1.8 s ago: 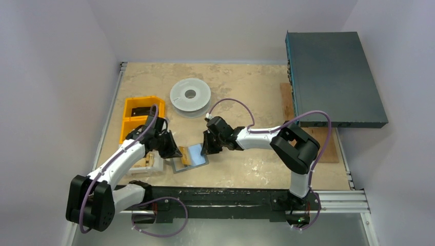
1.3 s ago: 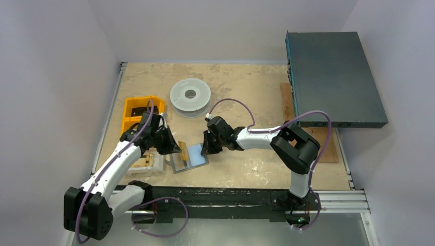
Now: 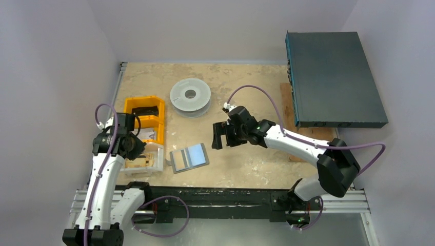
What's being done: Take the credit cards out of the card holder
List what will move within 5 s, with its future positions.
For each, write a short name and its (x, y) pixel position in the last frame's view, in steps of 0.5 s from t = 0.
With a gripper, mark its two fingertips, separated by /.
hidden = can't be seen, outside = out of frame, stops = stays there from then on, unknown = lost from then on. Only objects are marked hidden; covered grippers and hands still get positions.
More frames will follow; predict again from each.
robot's left gripper: (142, 151)/(142, 151) (138, 156)/(139, 155) (140, 153)/(143, 147) (161, 146)/(166, 142) (144, 136)/(150, 131) (144, 132)/(149, 127) (147, 132)/(151, 128) (155, 134)/(159, 130) (176, 148)/(180, 146) (182, 162)/(186, 160) (185, 162)/(186, 161)
robot's right gripper: (213, 146)/(229, 143) (215, 147)/(231, 143) (215, 147)/(231, 143) (199, 153)/(212, 149) (179, 158)/(188, 154) (178, 158)/(188, 154) (177, 161)/(186, 156) (188, 159)/(189, 158) (195, 157)/(195, 157) stops

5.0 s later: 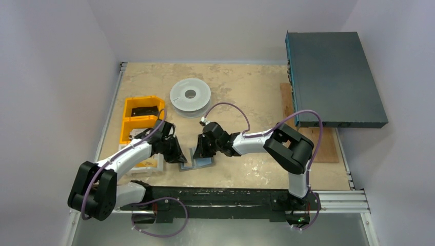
second gold card: hidden hidden (199, 158) (202, 157) (203, 157) (203, 156) (202, 156) (201, 156) (198, 156) (192, 157) (187, 157)
robot's left gripper: (186, 161)/(186, 161) (188, 159)/(188, 159) (201, 156)/(205, 154) (204, 151)/(209, 149) (193, 155)/(197, 152) (194, 156)/(198, 154) (197, 156)/(197, 156) (196, 155)/(196, 155) (192, 156)/(192, 156) (187, 157)/(187, 157) (183, 157)/(183, 157)
robot's right gripper: (195, 157)/(195, 157) (199, 154)/(203, 153) (209, 151)/(213, 150) (215, 152)/(217, 152) (207, 150)/(207, 150) (208, 153)/(208, 153) (207, 154)/(207, 154) (207, 153)/(207, 153) (208, 154)/(208, 154) stops

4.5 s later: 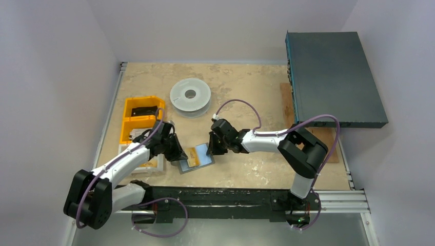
second gold card: (192, 157) (187, 157) (183, 156) (169, 157) (156, 159) (144, 160) stops
robot's left gripper: (187, 157)/(187, 157) (183, 157)/(183, 157) (182, 154)/(182, 154) (171, 149)/(171, 149) (144, 151)/(144, 151) (138, 157)/(139, 156) (140, 156)/(145, 150) (167, 145)/(174, 140) (165, 136)/(172, 132) (165, 130)/(171, 125) (172, 137)/(176, 134)
robot's right gripper: (208, 154)/(208, 154) (210, 154)/(210, 154) (205, 150)/(217, 149) (203, 148)/(219, 146) (205, 148)/(220, 145) (207, 148)/(222, 145) (207, 148)/(221, 144) (206, 151)/(220, 148) (185, 157)/(198, 153) (186, 159)/(196, 155) (192, 156)/(193, 156)

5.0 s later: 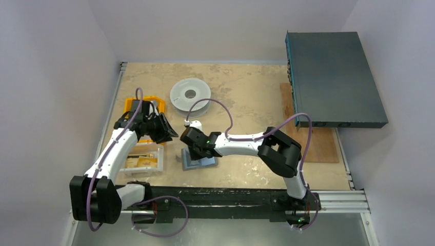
robot's left gripper: (173, 138)/(177, 135) (187, 153)/(187, 153) (192, 156)/(192, 156) (193, 155)/(193, 155) (200, 152)/(200, 152) (209, 151)/(209, 151) (200, 143)/(200, 142) (187, 150)/(187, 150) stops
robot's right gripper: (193, 156)/(193, 156) (197, 156)/(197, 156) (198, 157)/(199, 157) (195, 156)/(202, 155) (202, 149)/(211, 148) (213, 149)/(221, 148) (201, 152)/(209, 151) (191, 159)/(199, 156) (192, 162)/(203, 157) (192, 162)/(202, 158) (196, 160)/(199, 159)

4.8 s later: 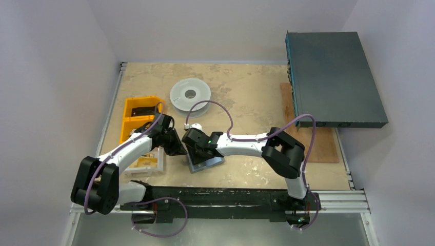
robot's left gripper: (186, 153)/(186, 153) (187, 156)/(187, 156) (186, 156)/(187, 156) (187, 157)/(187, 157) (185, 157)/(186, 157) (178, 140)/(179, 140) (171, 130)/(171, 130) (172, 131)/(173, 130) (176, 140)/(177, 139) (188, 151)/(188, 150) (192, 153)/(193, 153)

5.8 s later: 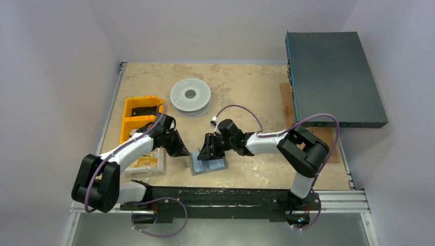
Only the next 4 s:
robot's left gripper: (189, 154)/(189, 154) (194, 151)/(194, 151) (197, 153)/(197, 153) (201, 152)/(201, 152) (204, 152)/(204, 152) (204, 152)/(204, 152) (202, 156)/(203, 155) (203, 158)/(205, 157) (206, 157)/(207, 156)
robot's right gripper: (199, 158)/(203, 159) (199, 159)/(203, 159) (198, 158)/(204, 159) (201, 155)/(208, 155) (207, 153)/(210, 153) (212, 155)/(214, 155) (221, 154)/(223, 154) (218, 155)/(219, 155) (218, 157)/(219, 157)

